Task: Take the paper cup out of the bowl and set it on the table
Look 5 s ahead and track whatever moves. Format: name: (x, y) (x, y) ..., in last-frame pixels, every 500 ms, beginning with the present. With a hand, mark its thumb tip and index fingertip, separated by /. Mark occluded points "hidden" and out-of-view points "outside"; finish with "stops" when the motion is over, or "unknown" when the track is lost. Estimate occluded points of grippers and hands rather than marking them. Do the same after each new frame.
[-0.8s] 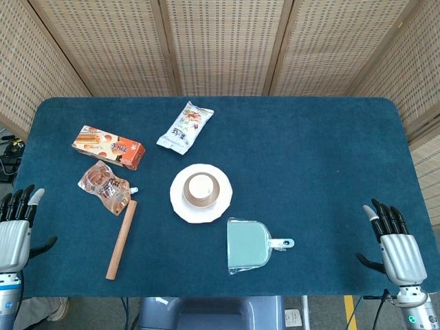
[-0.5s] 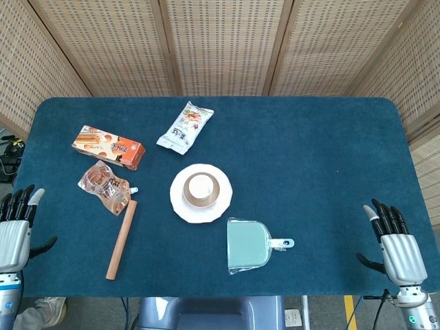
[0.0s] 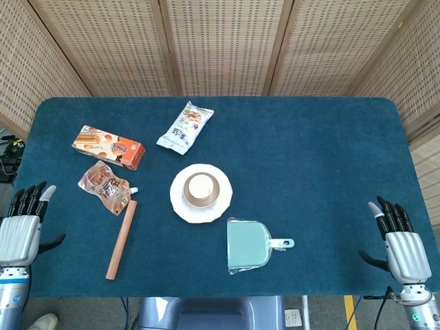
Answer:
white paper cup: (201, 187) (201, 187) (201, 187) (201, 187) (202, 185) (200, 179) (162, 168) (148, 168) stops
left robot hand: (65, 234)/(54, 186) (119, 214)/(123, 172) (168, 198)/(183, 161) (187, 198)/(203, 165) (194, 195)/(207, 167) (192, 186)/(203, 160) (154, 176)/(162, 149) (140, 178)/(149, 150) (138, 181)/(148, 143) (111, 203)/(114, 158) (85, 226)/(82, 181)
right robot hand: (360, 252)/(369, 203) (373, 244)/(389, 195) (385, 237)/(407, 188) (389, 234)/(413, 186) (390, 234)/(414, 186) (390, 234)/(416, 186) (389, 234)/(413, 186) (388, 234)/(411, 187) (386, 235)/(408, 187) (381, 238)/(399, 190) (377, 241)/(393, 193)

